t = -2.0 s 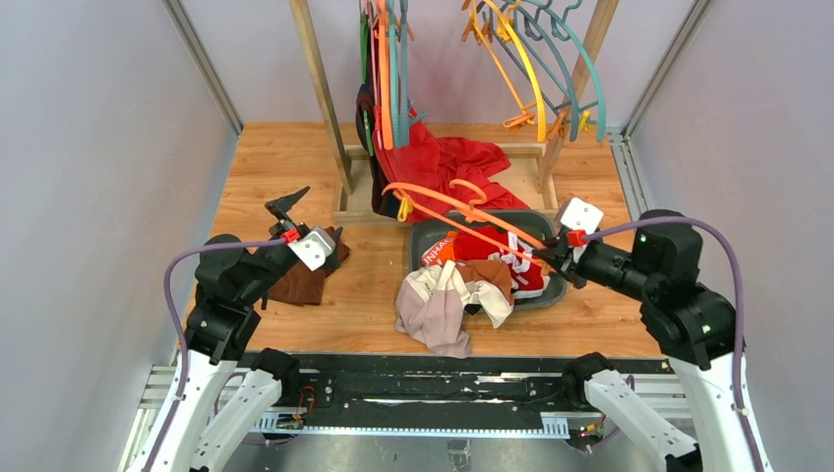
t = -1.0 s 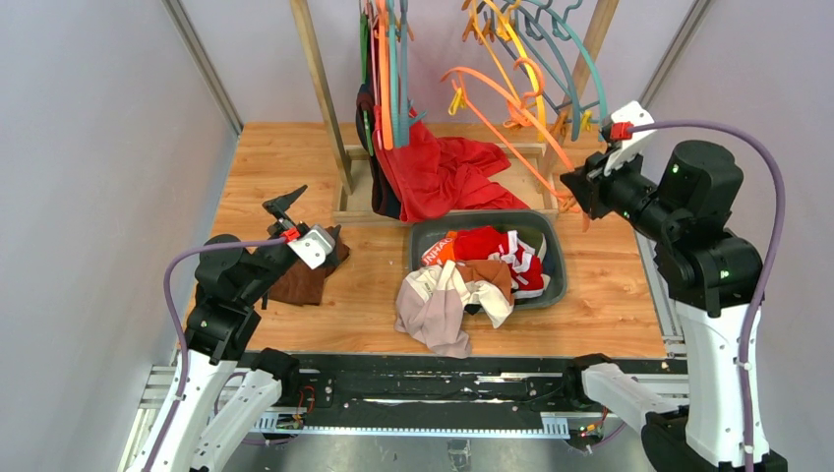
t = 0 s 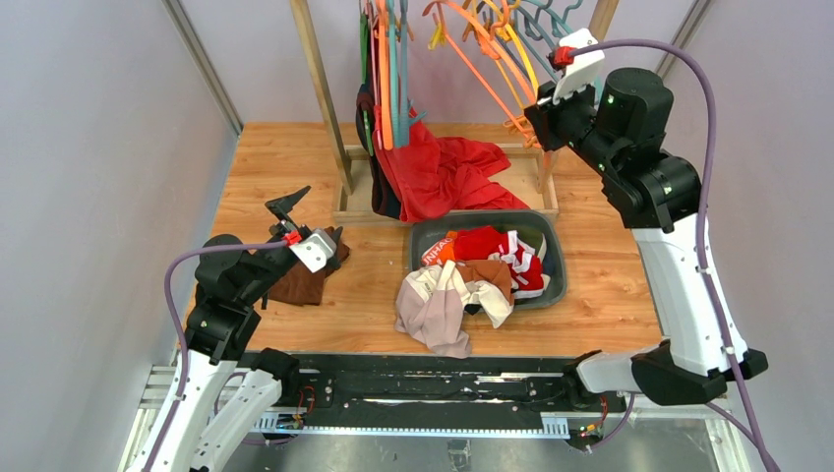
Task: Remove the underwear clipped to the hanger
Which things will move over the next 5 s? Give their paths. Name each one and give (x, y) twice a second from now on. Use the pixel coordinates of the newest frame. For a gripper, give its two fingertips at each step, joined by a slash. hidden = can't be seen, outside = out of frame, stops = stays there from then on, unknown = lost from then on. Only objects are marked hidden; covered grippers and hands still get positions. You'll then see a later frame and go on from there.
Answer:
orange clip hanger: (487, 63) (482, 57) (476, 51) (471, 48) (467, 51) (465, 55) (467, 59) (465, 61) stops
robot's left gripper: (311, 187)/(342, 225) (313, 188)/(344, 226) (315, 189)/(344, 228) (316, 190)/(345, 229) (318, 192)/(346, 231) (315, 191)/(345, 230) (308, 188)/(341, 224) (296, 180)/(333, 209) (284, 179)/(324, 203) stops
robot's right gripper: (528, 108)/(532, 106) (520, 89)/(525, 87) (504, 79)/(508, 77) (496, 77)/(501, 76) (493, 79)/(497, 77) (481, 95)/(493, 90) (481, 101)/(511, 87) (487, 130)/(514, 107) (471, 240)/(478, 209) (451, 290)/(448, 264) (445, 292)/(440, 270)

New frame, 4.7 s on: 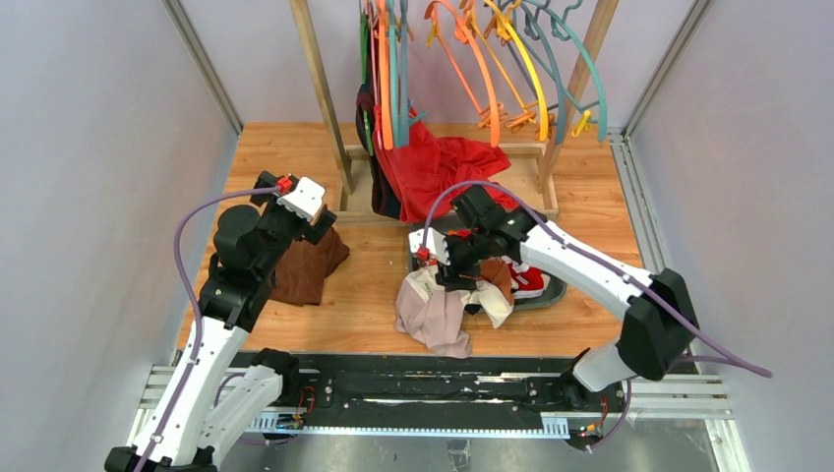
pale pink underwear with cream waistband: (433, 309) (433, 309) (433, 308) (441, 284) (492, 219) (451, 231) (442, 253) stops
robot's left gripper: (284, 177)/(324, 202) (284, 176)/(325, 201) (284, 176)/(324, 201) (283, 176)/(324, 201) (283, 176)/(324, 201) (283, 176)/(323, 201) (282, 176)/(323, 201) (282, 176)/(323, 201) (282, 177)/(323, 202) (281, 177)/(322, 202) (264, 180)/(308, 197)
robot's right gripper: (445, 290)/(441, 265) (444, 290)/(441, 278) (446, 278)/(446, 277) (462, 223)/(462, 221) (489, 161)/(490, 160) (468, 178)/(468, 177) (458, 220)/(459, 219) (445, 257)/(446, 256) (445, 279)/(447, 272) (458, 255)/(464, 237) (524, 238)/(544, 220)

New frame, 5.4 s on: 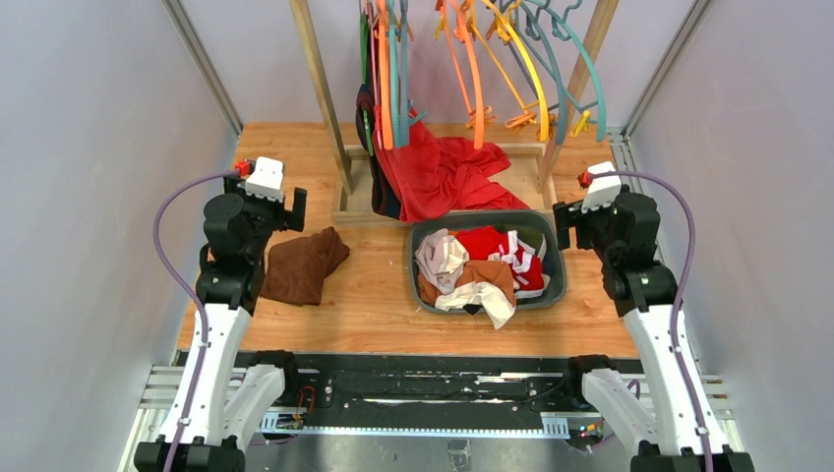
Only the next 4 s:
robot's left gripper: (256, 184)/(300, 194) (263, 187)/(305, 195) (273, 188)/(313, 194) (267, 174)/(310, 188) (281, 201)/(321, 216) (279, 198)/(320, 215) (274, 198)/(316, 214) stops
robot's right gripper: (559, 220)/(598, 209) (569, 200)/(611, 197) (575, 202)/(621, 196) (580, 202)/(627, 194) (578, 204)/(625, 194) (580, 206)/(626, 196) stops

